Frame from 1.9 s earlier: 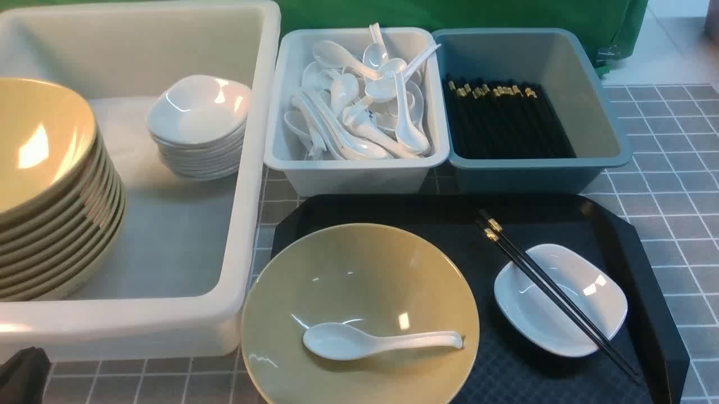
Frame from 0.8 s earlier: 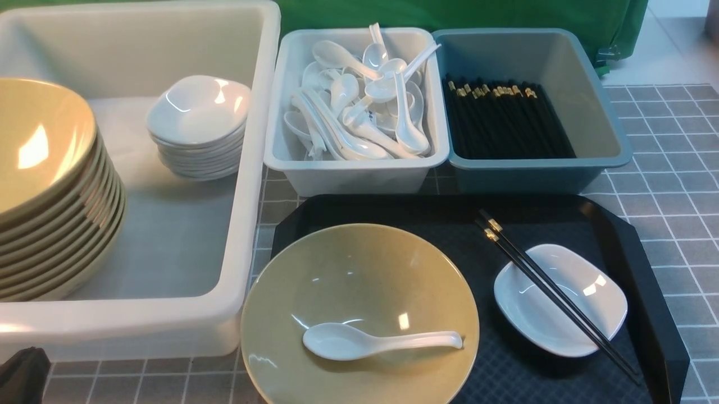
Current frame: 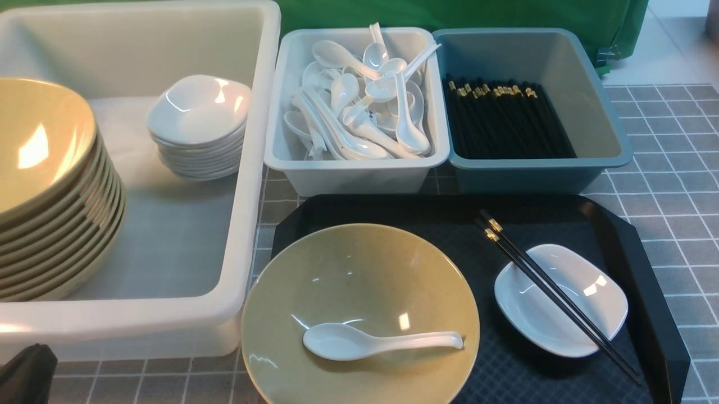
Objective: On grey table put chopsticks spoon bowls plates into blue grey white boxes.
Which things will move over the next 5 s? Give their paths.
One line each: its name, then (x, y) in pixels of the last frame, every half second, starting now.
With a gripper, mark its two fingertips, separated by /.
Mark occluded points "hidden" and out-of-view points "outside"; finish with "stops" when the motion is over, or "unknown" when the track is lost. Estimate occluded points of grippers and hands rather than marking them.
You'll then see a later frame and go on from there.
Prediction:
pair of black chopsticks: (558, 296) (558, 296) (558, 296) (558, 296) (558, 296) (558, 296) (558, 296) (565, 300) (567, 193) (547, 58) hidden
robot's left gripper: (45, 358)/(45, 358) (82, 330)/(82, 330) (40, 287)/(40, 287) (91, 225)/(91, 225) (218, 254)/(218, 254) (339, 252)/(339, 252) (339, 254)/(339, 254) (340, 252)/(340, 252) (359, 222)/(359, 222) (373, 63)/(373, 63) (330, 95)/(330, 95)
robot's right gripper: outside outside outside (717, 261)/outside (633, 304)/(634, 301) (564, 292)/(586, 270) (539, 302)/(567, 276) (548, 297)/(557, 290) (553, 204)/(563, 196) (530, 9)/(543, 8) (518, 112)/(546, 109)

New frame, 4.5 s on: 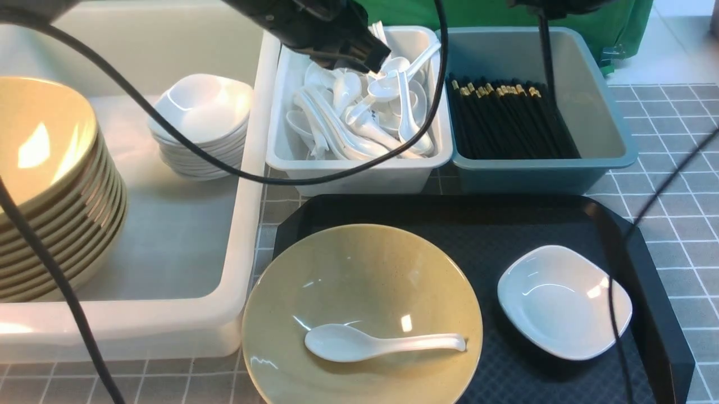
pair of black chopsticks: (547, 58) hidden hidden hidden hidden (544, 123) hidden hidden hidden (544, 123) (544, 123)
white soup spoon: (376, 341) (376, 341) (376, 341) (383, 339) (416, 328) (435, 323) (434, 324) (421, 282) (393, 172) (365, 62) (392, 105)
large tan bowl: (361, 320) (361, 320) (361, 320) (364, 320) (379, 319) (389, 319) (389, 319) (392, 318) (401, 317) (409, 317) (409, 316)
robot's left gripper: (373, 63)/(373, 63) (330, 95)/(330, 95) (218, 161)/(218, 161) (162, 315)/(162, 315) (163, 327)/(163, 327) (167, 313)/(167, 313) (178, 302)/(178, 302) (221, 304)/(222, 304) (230, 281)/(230, 281) (250, 227)/(250, 228) (268, 198)/(269, 199)
robot's right gripper: (530, 9)/(543, 8) (518, 112)/(546, 109) (435, 102)/(458, 83) (414, 362)/(415, 318) (400, 369)/(403, 331) (387, 307)/(387, 304) (461, 285)/(462, 280) (459, 368)/(469, 313) (448, 309)/(450, 293) (376, 75)/(389, 66) (414, 39)/(458, 14)

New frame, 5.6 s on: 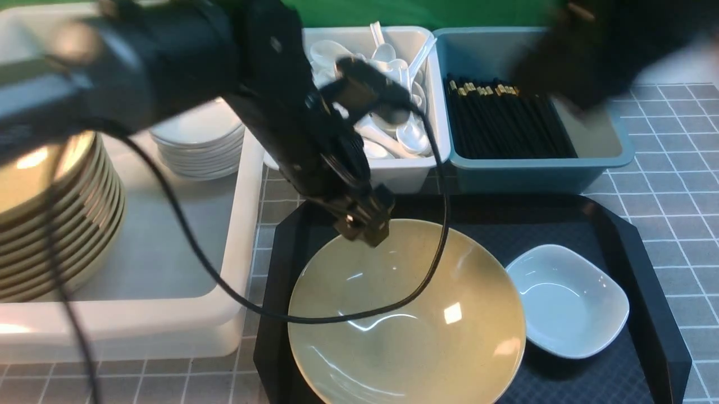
large tan bowl: (407, 316) (427, 326) (286, 227) (78, 103) (26, 112) (7, 134) stops
small white dish: (565, 301) (565, 301) (564, 301) (562, 301) (562, 301) (562, 301) (562, 301) (562, 301) (562, 301) (566, 324) (340, 161)
robot's left gripper: (343, 201)/(378, 235) (354, 267)/(370, 279) (292, 142)/(294, 142) outside outside outside outside (370, 211)/(417, 233) (494, 264)/(537, 287) (517, 303)/(524, 306) (341, 55)/(342, 55)
robot's right gripper: (516, 82)/(541, 56) (654, 248)/(672, 224) (568, 287)/(583, 263) (464, 257)/(476, 229) (485, 282)/(493, 251) (475, 268)/(483, 236) (522, 246)/(535, 217) (714, 339)/outside outside outside (649, 273)/(652, 270)

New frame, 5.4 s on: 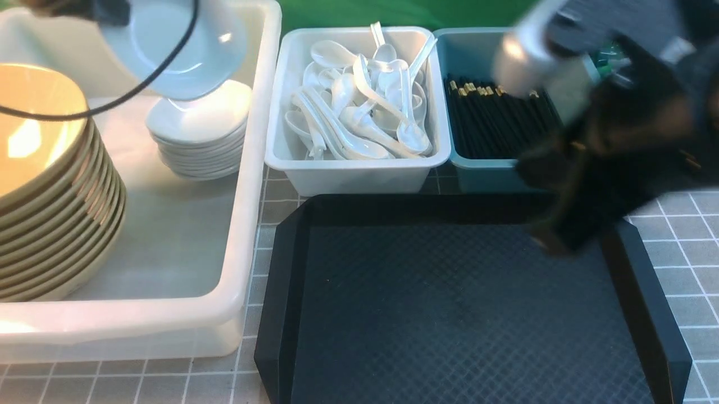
small white dish: (174, 40) (193, 80) (189, 91) (195, 102) (199, 106) stops
robot's left gripper: (129, 13)/(130, 13) (158, 65)/(160, 65) (154, 72)/(190, 86) (139, 32)/(188, 49) outside (27, 161)/(27, 161) outside outside stops
robot's right gripper: (531, 174)/(534, 171) (446, 170)/(448, 166) (441, 174)/(443, 171) (469, 195)/(471, 192) (490, 166)/(493, 163) (569, 199)/(571, 194) (625, 198)/(628, 193) (625, 188)/(628, 182) (629, 203)/(632, 197) outside outside

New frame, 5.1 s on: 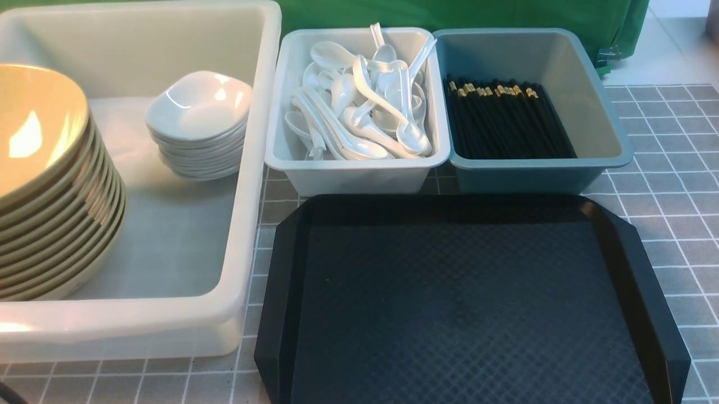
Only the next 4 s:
robot's left gripper: outside outside outside outside (33, 362)/(33, 362) stops

